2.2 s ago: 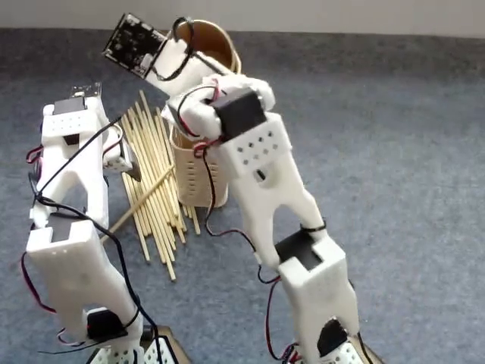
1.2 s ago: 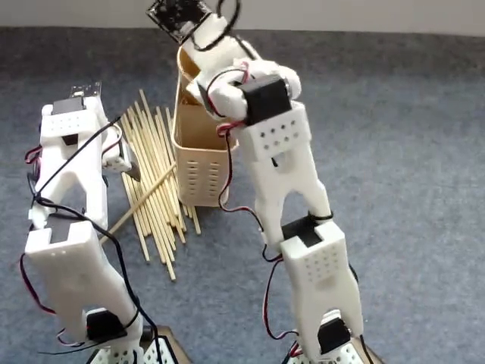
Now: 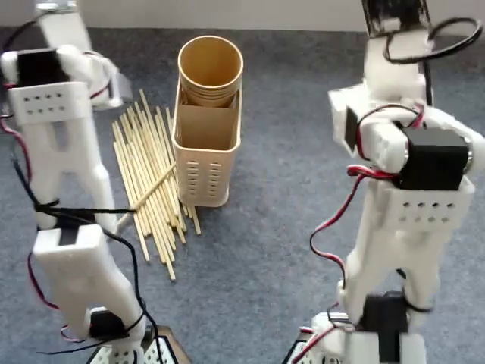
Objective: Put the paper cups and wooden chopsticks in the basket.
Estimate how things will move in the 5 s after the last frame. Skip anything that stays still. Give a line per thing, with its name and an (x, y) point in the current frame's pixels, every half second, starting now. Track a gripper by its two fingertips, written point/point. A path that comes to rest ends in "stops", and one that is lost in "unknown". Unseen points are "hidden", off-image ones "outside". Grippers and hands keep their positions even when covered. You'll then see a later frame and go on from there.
beige plastic basket: (206, 141) (206, 141) (206, 141) (218, 139) (229, 144) (241, 152) (252, 159) stops
stack of paper cups: (210, 74) (210, 74) (210, 74) (226, 71) (237, 77) (247, 86) (257, 94) stops
wooden chopstick: (135, 205) (135, 205) (135, 205) (135, 205) (135, 205) (135, 205) (135, 205) (135, 205) (135, 205) (134, 201) (127, 182)
left gripper: (102, 110)/(132, 100) (163, 130)/(194, 130) (173, 155)/(202, 158) (190, 152)/(202, 154) (202, 156)/(211, 158) (212, 162)/(223, 163) (222, 167)/(236, 169) (176, 146)/(203, 147) (95, 160)/(125, 156) (134, 202)/(163, 207) (129, 182)/(146, 185)
right gripper: (375, 118)/(347, 123) (349, 246)/(330, 249) (343, 275)/(326, 278) (343, 275)/(326, 278) (342, 275)/(325, 278) (342, 275)/(325, 278) (341, 276)/(324, 279) (341, 277)/(324, 280) (340, 281)/(324, 284) (344, 284)/(327, 287) (344, 284)/(327, 287)

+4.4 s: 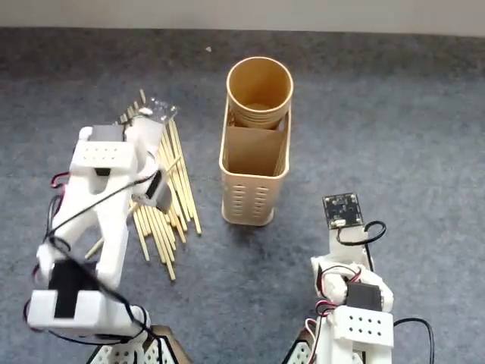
wooden chopstick: (135, 205) (129, 186) (122, 167) (189, 118) (273, 61) (268, 162) (265, 169) (261, 176) stops
wooden chopstick: (154, 178) (154, 178) (154, 178) (154, 178) (154, 178) (154, 178) (153, 178) (152, 178) (133, 145) (182, 101) (234, 64)
wooden chopstick: (150, 209) (149, 208) (149, 207) (149, 207) (149, 207) (149, 207) (149, 207) (149, 207) (138, 207) stops
wooden chopstick: (144, 193) (143, 193) (141, 192) (141, 192) (141, 192) (141, 192) (141, 192) (141, 192) (134, 173) (144, 170) (154, 170)
wooden chopstick: (158, 165) (158, 165) (158, 165) (158, 165) (158, 165) (157, 165) (156, 165) (155, 165) (139, 147) (170, 150) (201, 155)
wooden chopstick: (163, 180) (163, 180) (163, 180) (163, 180) (163, 180) (164, 180) (168, 178) (173, 176) (165, 180) (163, 182) (161, 184)
wooden chopstick: (167, 168) (167, 168) (167, 168) (167, 168) (167, 168) (167, 168) (168, 168) (170, 168) (167, 168) (166, 175) (164, 182)
left gripper: (135, 206)/(166, 212) (130, 186)/(149, 190) (125, 166)/(133, 167) (187, 124)/(194, 125) (265, 76)/(274, 77) (253, 88)/(275, 92) (198, 133)/(220, 135) (144, 179)/(165, 177) (131, 145)/(140, 145) (178, 102)/(187, 103) (228, 68)/(238, 70)

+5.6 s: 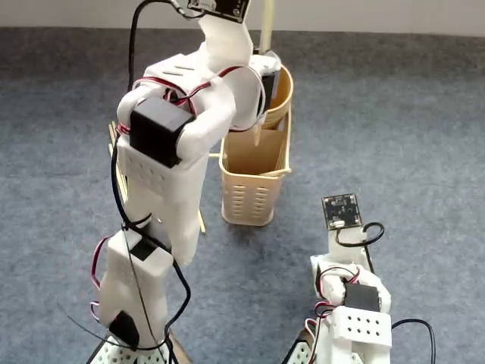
wooden chopstick: (264, 64) (253, 132) (244, 162) stops
wooden chopstick: (135, 207) (135, 207) (135, 207) (135, 207) (135, 207) (135, 207) (133, 207) (128, 197) (137, 142) (175, 77) (206, 72)
wooden chopstick: (154, 170) (154, 170) (154, 170) (154, 170) (152, 168) (152, 168) (152, 168) (149, 161) (145, 121) (174, 74) (202, 73)
wooden chopstick: (201, 155) (201, 155) (201, 155) (201, 155) (198, 153) (183, 154) (175, 163) (179, 160) (180, 158) (185, 158) (188, 157)
left gripper: (258, 79)/(267, 80) (253, 78)/(278, 79) (152, 76)/(180, 72) (116, 156)/(142, 153) (141, 177)/(167, 179) (137, 157)/(165, 158) (108, 169)/(132, 164) (122, 173)/(133, 172) (137, 128)/(146, 128) (171, 77)/(181, 78) (200, 68)/(214, 70)

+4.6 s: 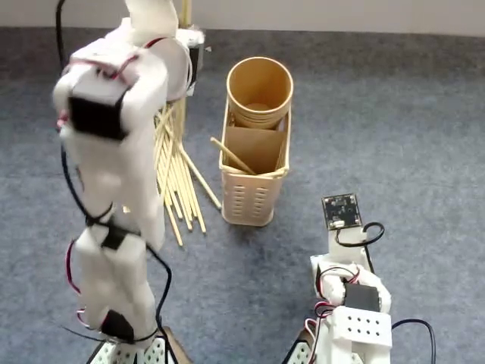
wooden chopstick: (183, 64) (212, 73) (241, 82) (264, 95) (265, 120) (266, 145) (267, 155) (267, 155) (267, 155) (267, 154) (268, 151)
wooden chopstick: (180, 64) (208, 75) (235, 86) (257, 99) (259, 122) (261, 145) (261, 154) stops
wooden chopstick: (186, 158) (188, 157) (190, 157) (191, 156) (193, 157) (194, 157) (205, 155) (212, 153) stops
wooden chopstick: (161, 184) (161, 184) (161, 184) (162, 183) (162, 183) (163, 182) (156, 162) (152, 96) (201, 65) (239, 96) (249, 141)
wooden chopstick: (164, 182) (164, 182) (164, 182) (164, 182) (163, 182) (162, 182) (162, 160) (164, 152) (164, 155) stops
wooden chopstick: (161, 159) (161, 159) (161, 159) (161, 159) (161, 160) (161, 161) (154, 151) (146, 151) (144, 155) stops
left gripper: (177, 67)/(188, 68) (205, 69)/(220, 70) (234, 71)/(253, 73) (248, 80)/(271, 83) (209, 122)/(233, 125) (169, 164)/(196, 168) (149, 170)/(165, 173) (147, 118)/(155, 119) (196, 63)/(206, 65) (236, 53)/(255, 56) (248, 63)/(279, 68)

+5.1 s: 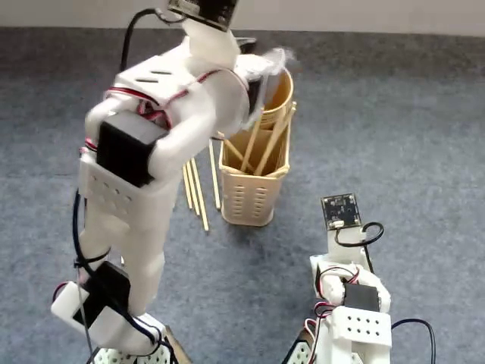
wooden chopstick: (164, 155) (164, 155) (164, 155) (156, 119) (186, 64) (229, 59) (273, 65) (289, 90) (277, 131) (267, 158) (267, 158)
wooden chopstick: (144, 155) (144, 155) (144, 155) (137, 149) (135, 152) (135, 153) (135, 153) (135, 153) (135, 153) (135, 153) (130, 150)
left gripper: (250, 64)/(284, 70) (130, 140)/(153, 144) (139, 171)/(163, 179) (140, 140)/(149, 143) (179, 69)/(190, 71) (218, 75)/(229, 77) (254, 101)/(263, 104) (264, 119)/(278, 126) (204, 121)/(229, 127) (120, 143)/(148, 146) (114, 173)/(138, 179)

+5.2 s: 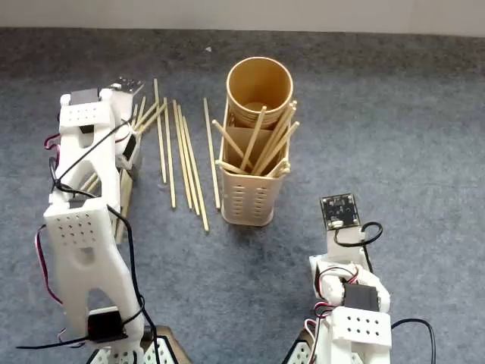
wooden chopstick: (127, 149) (133, 140) (171, 61) (250, 68) (299, 82) (256, 91) (283, 80) (283, 105) (283, 130) stops
left gripper: (114, 174)/(135, 180) (120, 161)/(128, 163) (161, 82)/(170, 83) (244, 74)/(254, 77) (279, 102)/(288, 108) (236, 121)/(244, 126) (256, 119)/(263, 123) (210, 111)/(228, 114) (163, 102)/(194, 105) (128, 157)/(163, 162) (101, 187)/(138, 193)

